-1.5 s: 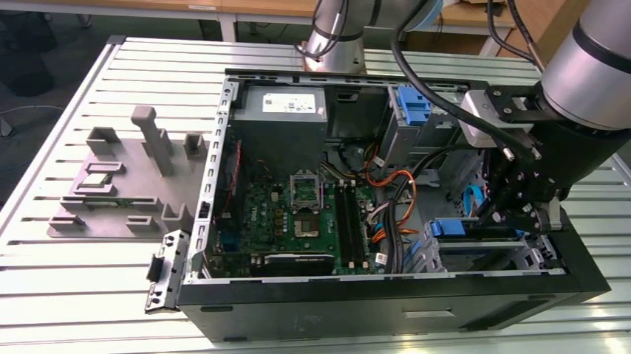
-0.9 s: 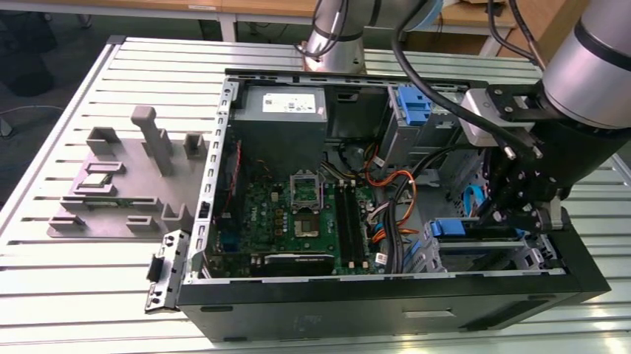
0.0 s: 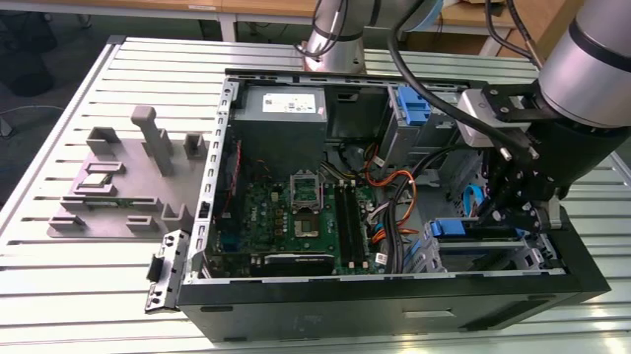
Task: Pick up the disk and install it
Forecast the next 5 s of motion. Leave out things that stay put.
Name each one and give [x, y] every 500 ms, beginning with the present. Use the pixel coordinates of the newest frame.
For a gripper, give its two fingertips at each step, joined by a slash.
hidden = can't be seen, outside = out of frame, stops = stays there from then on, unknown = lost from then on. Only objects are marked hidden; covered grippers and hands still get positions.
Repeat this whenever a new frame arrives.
multicoloured SATA power cable: [476, 209] [476, 210] [476, 210] [476, 210] [476, 210] [476, 210] [477, 210] [477, 210] [478, 209] [481, 205] [484, 200]

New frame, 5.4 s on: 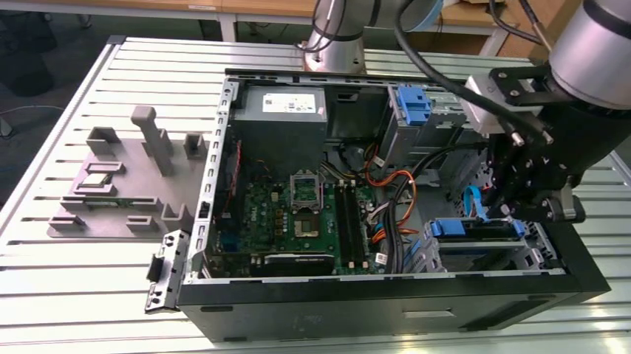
gripper: [493, 203]/[497, 213] [498, 198]/[502, 208] [498, 198]/[502, 208] [488, 198]/[492, 209] [484, 198]/[489, 209] [489, 198]/[494, 209] [499, 198]/[504, 209] [505, 198]/[510, 209] stops

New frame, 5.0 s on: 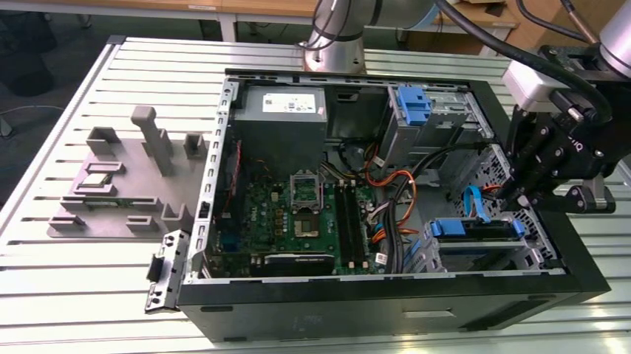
gripper: [504, 196]/[510, 206] [504, 193]/[508, 203] [502, 190]/[507, 199] [503, 188]/[507, 198] [503, 188]/[508, 198] [502, 185]/[509, 200] [499, 178]/[513, 206] [503, 177]/[517, 205] [509, 177]/[523, 204] stops

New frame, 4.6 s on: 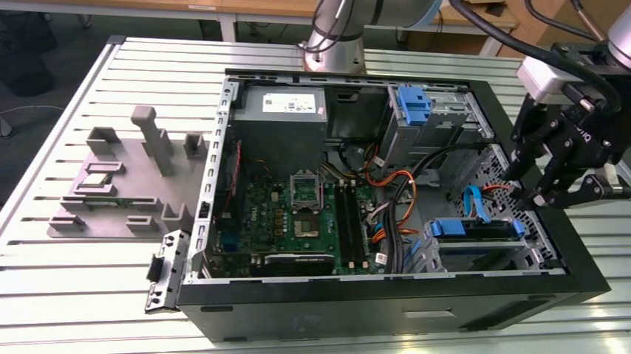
gripper: [511, 179]/[525, 206] [513, 180]/[527, 207] [513, 181]/[527, 208] [513, 183]/[526, 210] [514, 188]/[528, 215] [513, 193]/[526, 221] [503, 195]/[516, 223] [499, 195]/[512, 223] [499, 195]/[511, 223] [500, 201]/[508, 218] [502, 207]/[504, 212]

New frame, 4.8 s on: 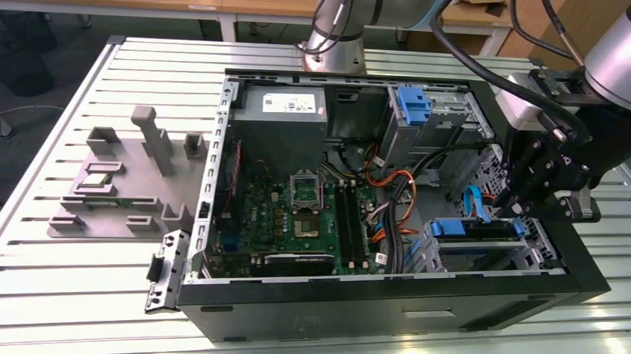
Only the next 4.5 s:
gripper: [501, 205]/[506, 214] [502, 207]/[504, 212] [505, 204]/[507, 209] [507, 206]/[509, 211] [508, 210]/[511, 215] [508, 213]/[510, 219] [508, 214]/[510, 220] [508, 214]/[510, 220] [507, 212]/[512, 223] [512, 212]/[517, 223]

